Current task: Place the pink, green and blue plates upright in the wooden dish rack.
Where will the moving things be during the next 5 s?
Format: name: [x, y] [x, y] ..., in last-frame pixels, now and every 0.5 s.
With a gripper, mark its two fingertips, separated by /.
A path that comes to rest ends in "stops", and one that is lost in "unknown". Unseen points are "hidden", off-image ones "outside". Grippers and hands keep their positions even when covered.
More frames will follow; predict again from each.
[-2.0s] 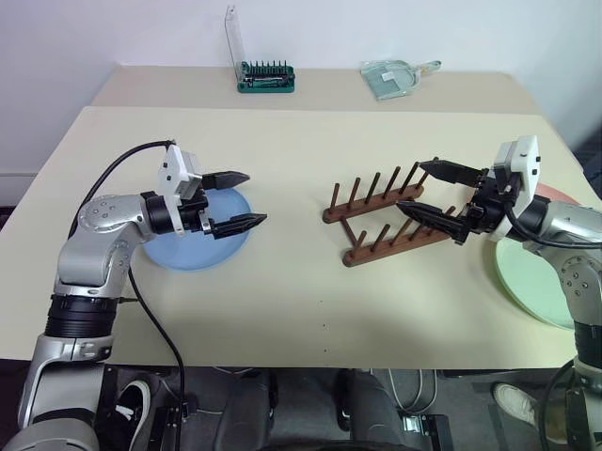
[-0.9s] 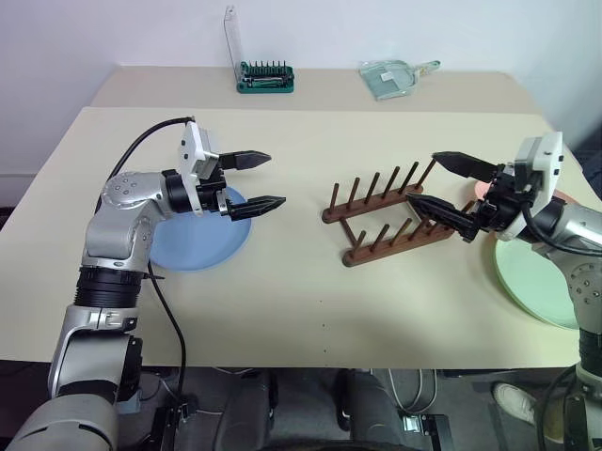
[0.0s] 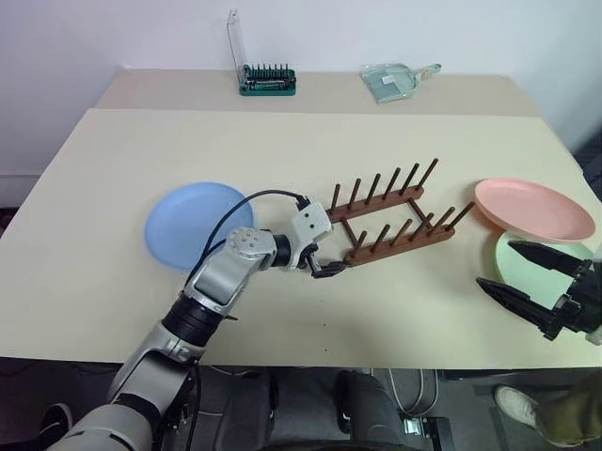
wooden dish rack: [393, 217] [393, 217] [388, 209] [399, 236] [416, 231] [416, 231] [416, 231] [416, 231] [415, 222] [415, 208] [414, 204]
left gripper: [334, 231]/[349, 264] [351, 240]/[364, 262] [357, 249]/[362, 256] [340, 256]/[346, 272] [357, 241]/[359, 264] [363, 255]/[365, 271] [369, 268]/[371, 277] [382, 272]/[384, 276] [375, 257]/[377, 260] [372, 237]/[373, 240] [372, 231]/[373, 235]
right gripper: [508, 242]/[476, 279] [509, 239]/[474, 274] [508, 237]/[472, 272] [503, 229]/[468, 266] [501, 230]/[468, 267] [478, 251]/[456, 275] [454, 272]/[445, 283] [440, 276]/[438, 280] [437, 260]/[435, 264] [436, 243]/[434, 247] [435, 240]/[432, 243]

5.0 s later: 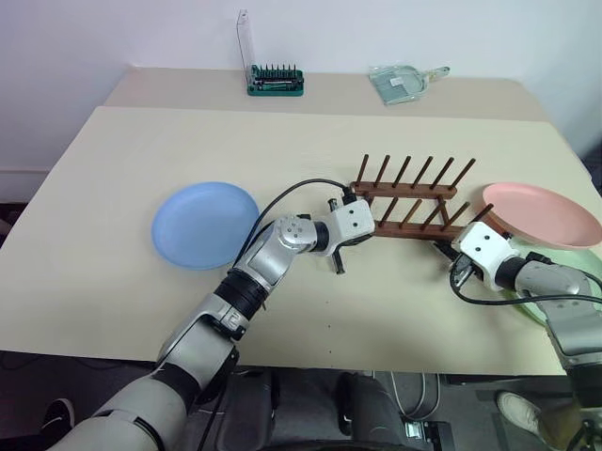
pink plate: [534, 210] [534, 210] [534, 210] [534, 210] [534, 210] [549, 203] [532, 97] [529, 79] [514, 116] [505, 147] [487, 167]
left gripper: [372, 231]/[373, 235] [343, 218]/[354, 261] [307, 184]/[311, 228] [305, 195]/[309, 241] [308, 197]/[313, 243] [307, 195]/[313, 241] [303, 178]/[313, 223] [302, 177]/[313, 222] [304, 179]/[313, 224] [298, 172]/[308, 220] [296, 172]/[306, 221]
right gripper: [435, 240]/[432, 243] [450, 215]/[422, 249] [532, 179]/[490, 202] [522, 199]/[486, 221] [518, 213]/[490, 231] [508, 210]/[505, 214] [542, 64]/[539, 66] [563, 32]/[560, 35] [549, 72]/[546, 74] [538, 105]/[534, 107] [528, 116]/[524, 127]

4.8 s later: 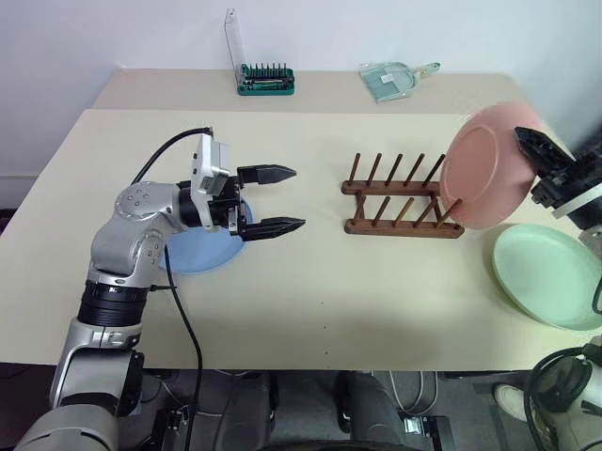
pink plate: [492, 165] [480, 170] stops
green plate: [554, 277] [554, 277] [554, 277] [554, 277] [554, 277] hidden [594, 64] [535, 65] [476, 82] [453, 113] [444, 138]
left gripper: [296, 173]/[306, 222] [296, 171]/[307, 219] [301, 181]/[309, 230] [306, 192]/[312, 240] [309, 200]/[314, 249] [311, 199]/[315, 248] [310, 197]/[316, 247] [305, 194]/[312, 243] [296, 192]/[306, 240] stops
right gripper: [518, 127]/[515, 129] [543, 100]/[538, 124] [534, 162]/[517, 184] [525, 225]/[496, 244] [513, 278]/[485, 290] outside outside [538, 29]/[533, 33] [517, 49]/[512, 53] [488, 84]/[483, 87] [472, 110]/[467, 113]

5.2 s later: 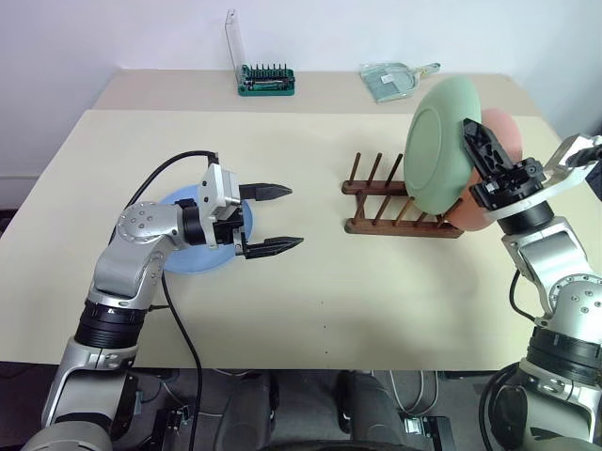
green plate: [442, 146] [436, 159] [432, 167] [432, 167] [432, 167] [432, 167] [432, 167] [431, 167] [424, 163] stops
blue plate: [198, 226] [198, 226] [198, 226] [198, 226] [198, 226] [198, 226] [198, 226] [217, 198] [259, 64] [289, 58] [319, 82]
left gripper: [293, 192]/[304, 240] [293, 192]/[304, 240] [291, 190]/[303, 237] [264, 179]/[281, 217] [171, 167]/[200, 184] [168, 198]/[183, 204] [167, 225]/[170, 223] [177, 201]/[180, 199] [212, 98]/[216, 99] [231, 95]/[236, 94] [256, 112]/[261, 111]
right gripper: [468, 118]/[463, 121] [465, 117]/[460, 121] [467, 112]/[459, 124] [451, 112]/[430, 146] [378, 174]/[366, 222] [374, 173]/[360, 219] [371, 172]/[355, 217] [364, 166]/[346, 213] [324, 130]/[293, 187] [316, 121]/[299, 172] [317, 129]/[309, 169]

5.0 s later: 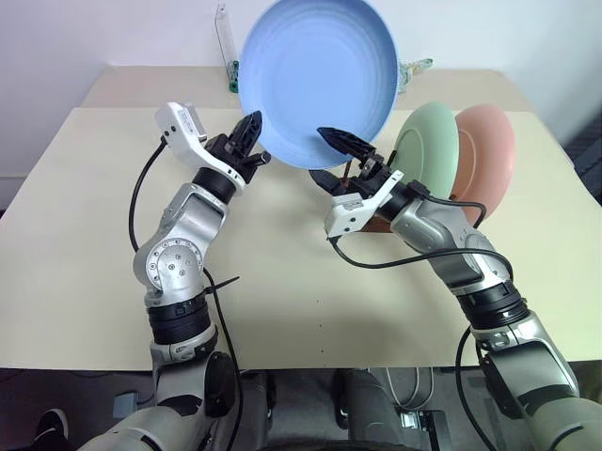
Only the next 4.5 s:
blue plate: [319, 82] [332, 77] [346, 61] [368, 26] [389, 57] [393, 104] [392, 123] [380, 149] [374, 163] [374, 163]
left gripper: [256, 112]/[261, 111] [261, 101]/[267, 99] [249, 95]/[263, 95] [208, 106]/[236, 112] [215, 114]/[242, 133] [234, 144]/[254, 180] [242, 171]/[252, 208] [243, 170]/[254, 205] [242, 170]/[255, 205] [241, 177]/[255, 213]
right gripper: [317, 129]/[309, 169] [312, 154]/[315, 164] [319, 126]/[318, 135] [351, 37]/[328, 39] [410, 24]/[404, 28] [413, 68]/[408, 70] [410, 87]/[405, 89] [393, 111]/[388, 114] [384, 105]/[379, 117] [381, 133]/[371, 172]

